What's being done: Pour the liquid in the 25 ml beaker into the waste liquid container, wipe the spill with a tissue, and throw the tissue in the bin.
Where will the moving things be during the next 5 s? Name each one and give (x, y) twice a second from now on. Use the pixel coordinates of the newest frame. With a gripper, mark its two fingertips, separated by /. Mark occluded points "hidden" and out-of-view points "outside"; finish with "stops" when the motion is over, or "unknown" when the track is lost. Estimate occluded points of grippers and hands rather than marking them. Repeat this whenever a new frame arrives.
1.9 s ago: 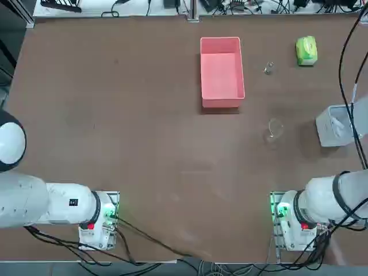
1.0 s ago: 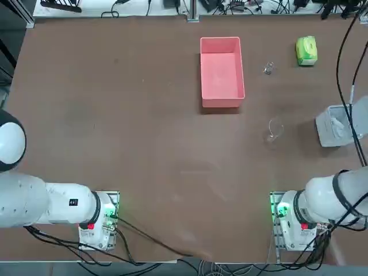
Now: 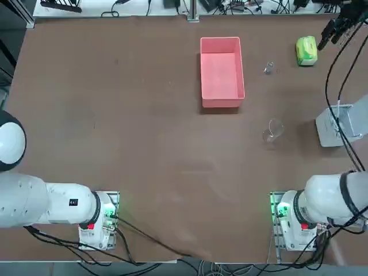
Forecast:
right gripper: (319, 49)/(333, 43) (308, 50)/(311, 56) (296, 56)/(295, 69) (287, 62)/(290, 76) (286, 60)/(289, 76) (287, 58)/(289, 75) (287, 57)/(289, 73) (287, 56)/(289, 72) (283, 57)/(285, 73) (279, 59)/(281, 74) (278, 57)/(279, 73)

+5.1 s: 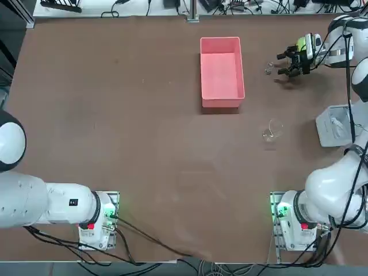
right gripper: (277, 57)/(278, 72) (274, 59)/(275, 74) (273, 59)/(274, 74) (272, 60)/(273, 75) (271, 60)/(272, 75) (269, 61)/(270, 76) (268, 61)/(269, 76) (267, 61)/(268, 76) (266, 62)/(267, 75) (265, 63)/(266, 74) (265, 62)/(265, 72)

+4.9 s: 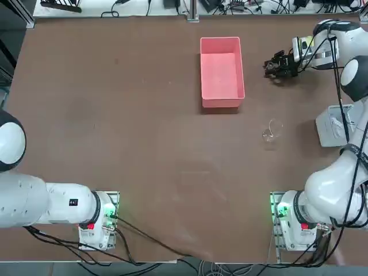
small glass beaker: (269, 68) (271, 64) (273, 59) (273, 53) (273, 47) (268, 42) (263, 38) (258, 36) (251, 36) (241, 38) (240, 41)
right gripper: (265, 63)/(265, 73) (266, 58)/(267, 68) (268, 53)/(268, 63) (268, 48)/(269, 58) (268, 42)/(268, 52) (263, 36)/(264, 47) (258, 32)/(259, 43) (253, 30)/(254, 42) (246, 31)/(247, 43) (237, 33)/(238, 44) (236, 36)/(236, 48)

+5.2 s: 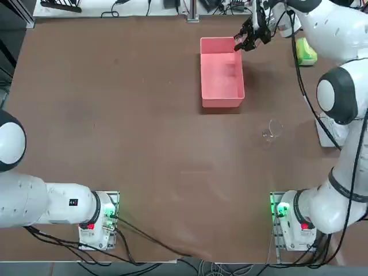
small glass beaker: (239, 42) (241, 45) (244, 48) (246, 50) (247, 52) (250, 53) (249, 49) (251, 50) (251, 48) (249, 45) (243, 42)
right gripper: (235, 37)/(235, 49) (237, 41)/(238, 53) (240, 44)/(240, 56) (242, 47)/(243, 59) (244, 48)/(245, 60) (247, 50)/(247, 62) (246, 46)/(246, 58) (248, 47)/(248, 58) (248, 45)/(248, 56) (246, 43)/(246, 53) (241, 41)/(241, 51)

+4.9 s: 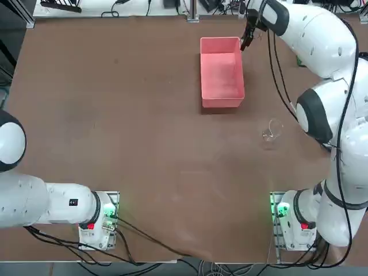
small glass beaker: (244, 42) (240, 43) (239, 44) (239, 45) (239, 46) (237, 47) (239, 46) (240, 47) hidden hidden hidden
right gripper: (242, 40)/(242, 51) (239, 41)/(239, 51) (239, 43)/(238, 52) (238, 44)/(237, 53) (238, 45)/(237, 55) (237, 46)/(236, 55) (239, 45)/(239, 53) (239, 45)/(239, 53) (236, 51)/(237, 59) (232, 59)/(232, 67) (228, 64)/(228, 72)

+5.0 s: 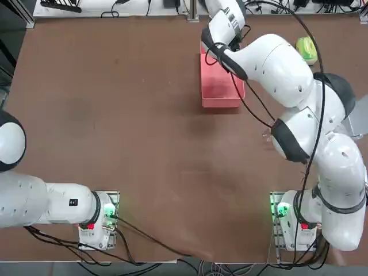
small glass beaker: hidden hidden hidden hidden hidden hidden hidden (252, 28) (265, 25) (272, 36) (279, 45)
right gripper: (228, 64)/(228, 72) (225, 68)/(226, 77) (224, 70)/(225, 79) (224, 72)/(224, 80) (224, 70)/(224, 79) (224, 68)/(225, 77) (232, 48)/(232, 57) (249, 26)/(248, 36) (261, 21)/(260, 32) (267, 32)/(267, 42) (272, 41)/(274, 52)

